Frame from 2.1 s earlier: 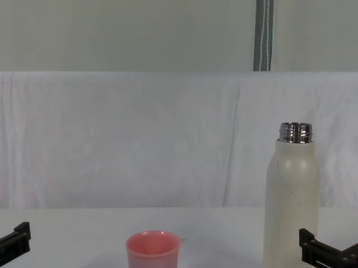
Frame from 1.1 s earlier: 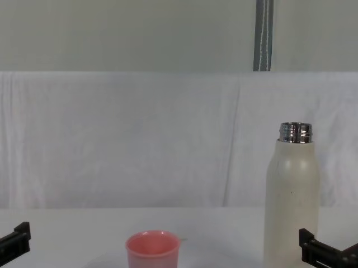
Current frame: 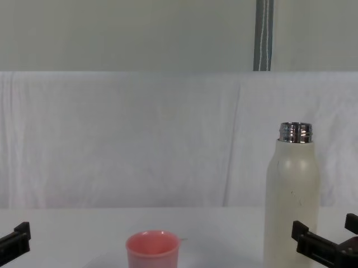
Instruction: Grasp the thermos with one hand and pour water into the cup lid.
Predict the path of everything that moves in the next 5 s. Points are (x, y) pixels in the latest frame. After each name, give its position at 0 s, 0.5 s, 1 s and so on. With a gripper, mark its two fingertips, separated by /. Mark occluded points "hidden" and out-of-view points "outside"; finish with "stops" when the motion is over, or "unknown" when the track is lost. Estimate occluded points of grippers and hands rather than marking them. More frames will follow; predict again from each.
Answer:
cream thermos bottle: (292, 214) (292, 214) (292, 214) (292, 214) (290, 213) (287, 213) (285, 212) (285, 212) (286, 197) (279, 181) (265, 178)
robot's right gripper: (293, 221)/(344, 217) (286, 219)/(333, 214) (278, 214)/(322, 210) (273, 207)/(316, 202) (264, 208)/(306, 203) (256, 210)/(297, 204) (255, 210)/(295, 204) (256, 210)/(295, 204) (257, 194)/(295, 187) (251, 185)/(287, 170) (238, 191)/(271, 164)

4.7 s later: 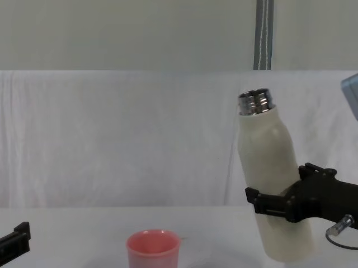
cream thermos bottle: (274, 178) (259, 178) (246, 180) (239, 192) (234, 204) (229, 206) (228, 202) (230, 201) (233, 202) stops
robot's right gripper: (245, 188)/(280, 167) (234, 195)/(263, 163) (226, 202)/(249, 160) (226, 212)/(243, 166) (226, 227)/(238, 178) (223, 229)/(229, 180) (223, 224)/(228, 175) (224, 221)/(229, 172) (229, 223)/(233, 175) (231, 224)/(234, 177) (232, 223)/(235, 176)

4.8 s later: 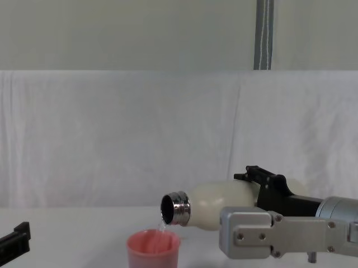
cream thermos bottle: (237, 204) (235, 201) (233, 198) (232, 196) (231, 194) (231, 194) (231, 192) (227, 186) (251, 154) (279, 138) (296, 138)
robot's right gripper: (233, 224)/(235, 177) (232, 221)/(234, 173) (229, 217)/(231, 169) (228, 216)/(230, 168) (228, 214)/(230, 167) (228, 214)/(230, 166) (228, 213)/(231, 165) (218, 208)/(231, 160) (227, 171)/(257, 135) (253, 149)/(289, 129) (266, 144)/(303, 131)

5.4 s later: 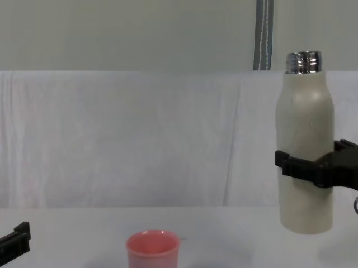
cream thermos bottle: (305, 146) (313, 169) (311, 183) (310, 196) (310, 208) (311, 212) (309, 212) (308, 211) (306, 210) stops
robot's right gripper: (276, 151)/(314, 141) (283, 171)/(320, 164) (280, 192)/(316, 186) (279, 202)/(315, 195) (281, 209)/(317, 200) (283, 212)/(318, 203) (280, 211)/(315, 203) (278, 209)/(314, 202) (277, 206)/(312, 199) stops

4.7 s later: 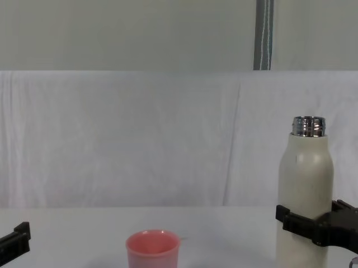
cream thermos bottle: (305, 208) (305, 208) (306, 209) (306, 210) (306, 212) (307, 213) (309, 213) (310, 213) (308, 213) stops
robot's right gripper: (276, 205)/(312, 198) (278, 206)/(313, 199) (277, 207)/(312, 200) (276, 207)/(314, 200) (276, 207)/(313, 200) (280, 209)/(317, 202) (284, 207)/(322, 201) (287, 208)/(325, 202) (286, 209)/(323, 203) (285, 211)/(323, 205) (288, 212)/(327, 206)

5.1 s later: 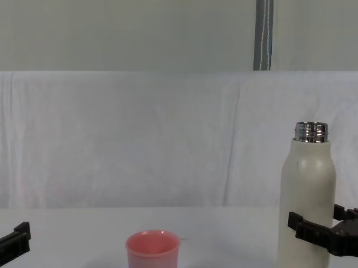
robot's right gripper: (289, 213)/(327, 207) (295, 212)/(334, 206) (301, 212)/(341, 206) (310, 221)/(352, 216) (314, 231)/outside (310, 233)/(355, 226) stops

